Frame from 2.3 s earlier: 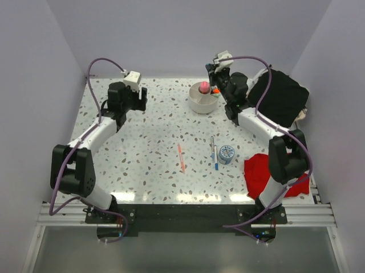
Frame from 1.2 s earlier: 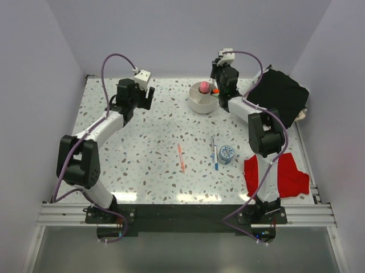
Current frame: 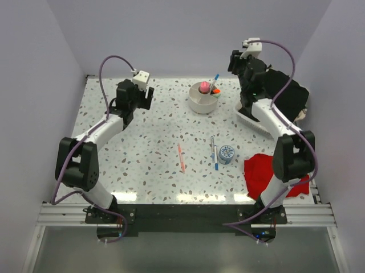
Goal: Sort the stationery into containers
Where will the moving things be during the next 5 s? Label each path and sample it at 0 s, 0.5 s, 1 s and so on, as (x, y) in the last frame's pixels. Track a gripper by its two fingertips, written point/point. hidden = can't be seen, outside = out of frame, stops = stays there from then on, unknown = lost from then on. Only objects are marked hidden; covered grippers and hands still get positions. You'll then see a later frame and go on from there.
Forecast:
clear grey-blue pen: (213, 147) (213, 147) hidden (213, 147) hidden hidden hidden (203, 76) (209, 67) (212, 73) (213, 82)
robot's left gripper: (136, 93)/(150, 98) (130, 101)/(145, 106) (122, 109)/(138, 114) (116, 109)/(132, 113) (114, 110)/(131, 113) (115, 110)/(131, 113) (116, 109)/(132, 112) (121, 99)/(137, 103) (126, 95)/(141, 99) (129, 95)/(144, 100) (132, 94)/(146, 99)
robot's right gripper: (231, 57)/(241, 56) (212, 125)/(214, 117) (210, 154)/(203, 148) (210, 153)/(204, 150) (214, 156)/(207, 153) (215, 159)/(210, 157) (201, 144)/(201, 144) (198, 63)/(198, 63) (212, 53)/(212, 53) (214, 55)/(214, 55) (214, 67)/(215, 67)

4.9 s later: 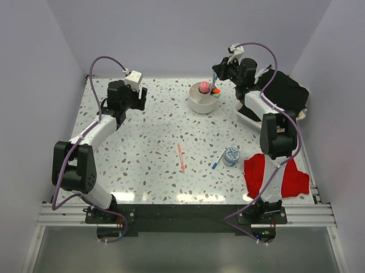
blue-capped white marker: (213, 84) (216, 91) (215, 99) (206, 102) (200, 100) stops
clear grey-blue pen: (213, 81) (209, 85) (211, 90) (212, 94) (207, 105) (192, 125) (179, 139) (181, 138) (181, 138) hidden hidden
orange-capped black highlighter: (214, 92) (211, 97) (204, 101) (197, 100) (194, 98) stops
pale green highlighter: (215, 95) (209, 100) (199, 102) (193, 97) (192, 94) stops
robot's left gripper: (131, 94)/(146, 99) (132, 94)/(146, 99) (132, 92)/(146, 98) (131, 93)/(146, 99) (131, 93)/(145, 99) (131, 93)/(146, 99) (146, 102)/(160, 114) (180, 112)/(176, 124) (188, 139)/(184, 143) (189, 143)/(185, 146) (186, 145)/(183, 147)
robot's right gripper: (214, 67)/(214, 67) (213, 72)/(215, 72) (215, 74)/(220, 72) (215, 69)/(218, 69) (213, 90)/(214, 91) (216, 96)/(218, 93) (210, 139)/(206, 130) (217, 120)/(219, 111) (226, 120)/(230, 111) (238, 112)/(244, 106) (239, 111)/(245, 105)

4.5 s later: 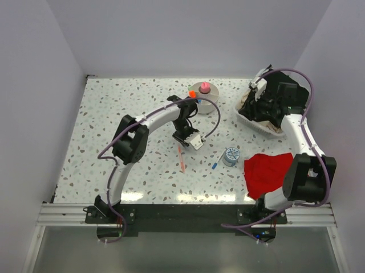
clear grey-blue pen: hidden hidden hidden (192, 73) (198, 77) (200, 83) (198, 87) (198, 89) (201, 89) (205, 89) (208, 89)
robot's left gripper: (189, 143)/(185, 146) (185, 146)/(184, 147) (199, 119)/(199, 120) (190, 69)/(190, 70) (199, 66)/(199, 67) (200, 75)/(201, 75) (199, 80)/(199, 81) (198, 80)/(198, 80) (200, 80)/(200, 81) (208, 80)/(208, 81) (209, 81)/(209, 81)
robot's right gripper: (238, 112)/(244, 106) (239, 111)/(245, 105) (241, 104)/(247, 99) (241, 102)/(247, 98) (243, 99)/(249, 96) (244, 102)/(250, 99) (244, 103)/(251, 100) (243, 103)/(249, 100) (240, 104)/(246, 100) stops

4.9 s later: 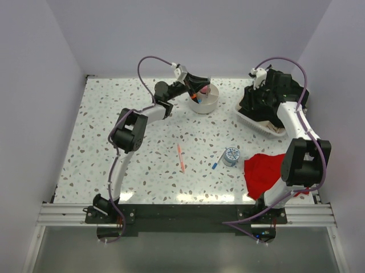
clear grey-blue pen: (208, 89) (210, 93) (211, 98) (211, 98) (212, 99) (212, 100) (213, 100) hidden hidden hidden (213, 100)
robot's left gripper: (209, 80)/(209, 81) (207, 81)/(210, 86) (177, 56)/(184, 64) (149, 67)/(158, 73) (151, 71)/(160, 76) (151, 71)/(160, 77) (155, 71)/(163, 77) (155, 71)/(164, 78) (155, 71)/(164, 78) (151, 78)/(160, 83) (131, 96)/(143, 99)
robot's right gripper: (240, 104)/(246, 101) (238, 105)/(244, 101) (208, 108)/(212, 102) (198, 109)/(200, 101) (195, 102)/(196, 97) (194, 98)/(195, 96) (198, 86)/(199, 84) (200, 95)/(201, 93) (201, 98)/(203, 93) (195, 123)/(194, 116) (180, 147)/(180, 143)

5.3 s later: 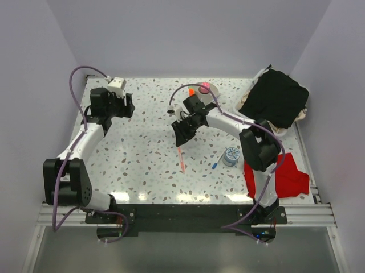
thin orange pen: (181, 158) (181, 158) (181, 158) (185, 157) (194, 111) (210, 94) (213, 94) (213, 96) (216, 100) stops
robot's left gripper: (122, 105)/(134, 107) (114, 111)/(127, 114) (113, 110)/(126, 113) (114, 112)/(126, 114) (119, 100)/(130, 104) (140, 87)/(150, 94) (141, 87)/(151, 94) (141, 87)/(150, 93) (141, 86)/(151, 92) (140, 89)/(151, 95) (134, 103)/(151, 109)
robot's right gripper: (176, 146)/(179, 143) (174, 146)/(178, 145) (177, 147)/(182, 145) (177, 146)/(177, 146) (181, 99)/(181, 99) (206, 75)/(206, 75) (213, 70)/(213, 70) (210, 74)/(210, 74) (214, 74)/(218, 73) (206, 99)/(212, 87) (212, 155)/(205, 142)

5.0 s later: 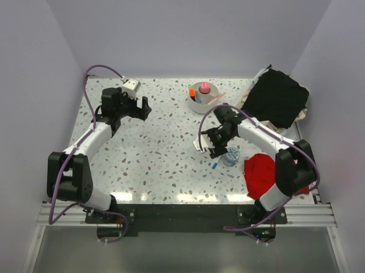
blue-capped white marker: (219, 159) (219, 159) hidden hidden hidden (201, 96) (213, 77) (213, 79) (212, 92) (214, 94) (214, 96)
thin orange pen: (216, 99) (216, 99) (216, 99) (216, 99) hidden hidden (216, 99) (216, 99) (216, 99) (210, 103) (206, 103)
robot's left gripper: (134, 103)/(151, 109) (131, 103)/(148, 109) (131, 103)/(148, 108) (131, 101)/(148, 107) (131, 100)/(148, 105) (135, 96)/(151, 102) (143, 96)/(158, 103) (147, 92)/(161, 99) (147, 92)/(161, 99) (152, 87)/(166, 94) (174, 99)/(174, 99)
robot's right gripper: (212, 154)/(205, 142) (213, 160)/(207, 154) (215, 164)/(210, 160) (217, 168)/(213, 165) (211, 163)/(211, 162) (201, 91)/(202, 91) (211, 69)/(211, 69) (212, 69)/(212, 69) (209, 80)/(217, 79) (221, 72)/(230, 69) (219, 93)/(226, 92)

